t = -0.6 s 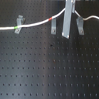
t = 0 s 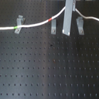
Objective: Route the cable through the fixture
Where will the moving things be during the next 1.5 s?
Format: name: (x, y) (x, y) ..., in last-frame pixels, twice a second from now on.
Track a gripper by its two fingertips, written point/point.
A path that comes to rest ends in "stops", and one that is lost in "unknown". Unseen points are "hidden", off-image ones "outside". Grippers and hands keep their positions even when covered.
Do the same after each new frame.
robot gripper: (71, 11)/(74, 11) (69, 16)/(72, 16) (68, 26)/(71, 26) (68, 29)/(71, 29)

